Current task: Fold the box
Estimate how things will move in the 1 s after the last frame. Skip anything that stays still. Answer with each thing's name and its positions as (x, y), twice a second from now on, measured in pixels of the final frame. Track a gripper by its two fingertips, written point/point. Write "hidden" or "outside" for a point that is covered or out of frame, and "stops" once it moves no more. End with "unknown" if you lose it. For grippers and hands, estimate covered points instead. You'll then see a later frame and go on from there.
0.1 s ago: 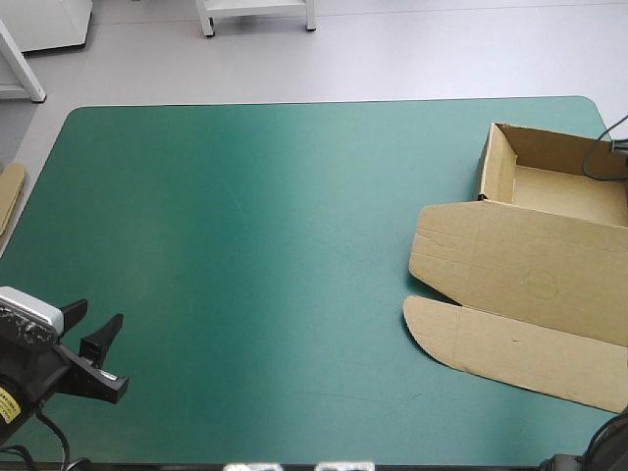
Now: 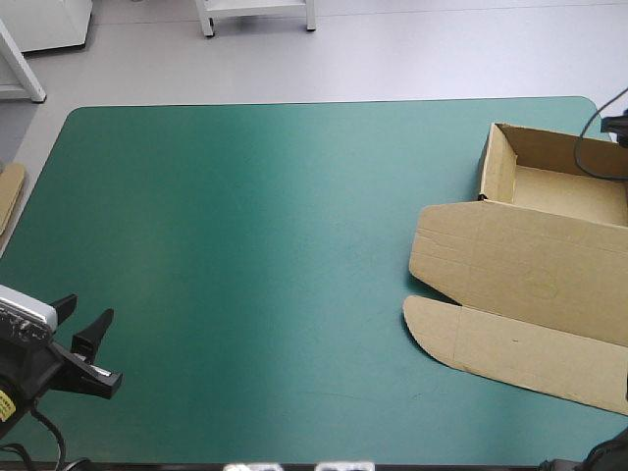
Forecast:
left gripper: (75, 296)/(111, 311) (30, 315)/(70, 326) (50, 327)/(87, 339)
right gripper: outside (489, 140)/(496, 133) (537, 290)/(545, 286)

